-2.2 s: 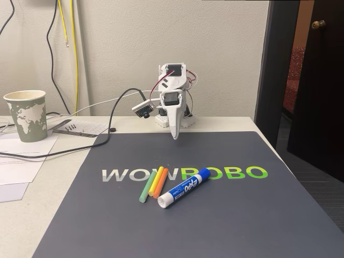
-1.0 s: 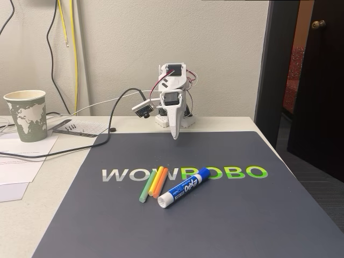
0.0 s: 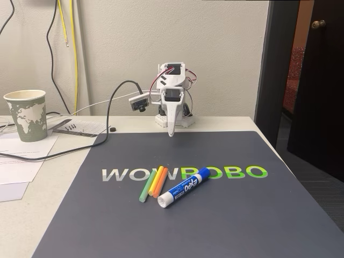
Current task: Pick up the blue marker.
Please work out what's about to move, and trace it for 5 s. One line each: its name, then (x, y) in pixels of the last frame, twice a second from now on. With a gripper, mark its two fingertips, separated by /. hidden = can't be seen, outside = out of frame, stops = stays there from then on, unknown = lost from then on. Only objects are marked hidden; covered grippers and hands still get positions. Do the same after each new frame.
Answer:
gripper: (171, 137)/(171, 137) (167, 125)/(167, 125) (164, 130)/(164, 129) (173, 138)/(173, 138) (174, 140)/(174, 140) (183, 144)/(183, 144) (187, 142)/(187, 142) (186, 145)/(186, 145) (185, 157)/(185, 157) (176, 164)/(176, 164) (179, 166)/(180, 166)

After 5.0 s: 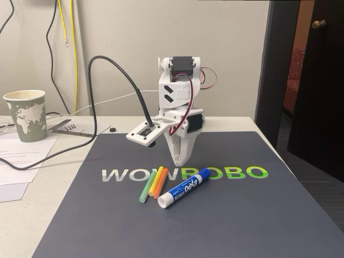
gripper: (179, 166)/(180, 166) (188, 165)/(189, 166) (203, 165)/(205, 165) (204, 160)/(207, 161) (205, 151)/(209, 151) (200, 148)/(204, 149) (181, 150)/(188, 152) (180, 154)/(190, 158) (180, 152)/(187, 158) (185, 152)/(195, 159) (184, 146)/(196, 156)

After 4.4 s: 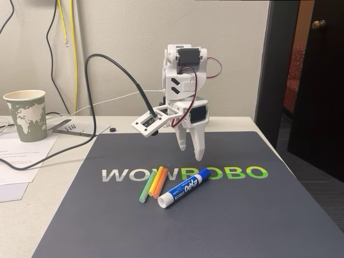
gripper: (185, 152)/(195, 159) (183, 146)/(196, 157) (187, 145)/(200, 155) (188, 140)/(201, 148) (189, 143)/(201, 151) (191, 155)/(202, 159) (183, 160)/(193, 163) (183, 170)/(194, 174) (190, 176)/(207, 181) (191, 183)/(211, 190) (191, 184)/(200, 187)

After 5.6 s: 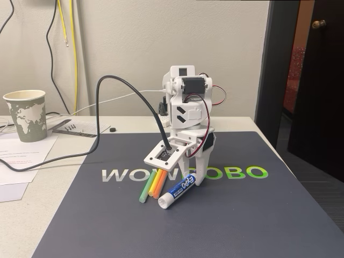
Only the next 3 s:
blue marker: (182, 188) (181, 147) (176, 115) (165, 99) (158, 92) (159, 98) (161, 98)
gripper: (191, 183)/(196, 185) (193, 169)/(197, 170) (190, 87)/(193, 84) (180, 82)/(180, 80) (169, 101)/(169, 99) (173, 106)/(173, 103) (173, 105)/(173, 102)

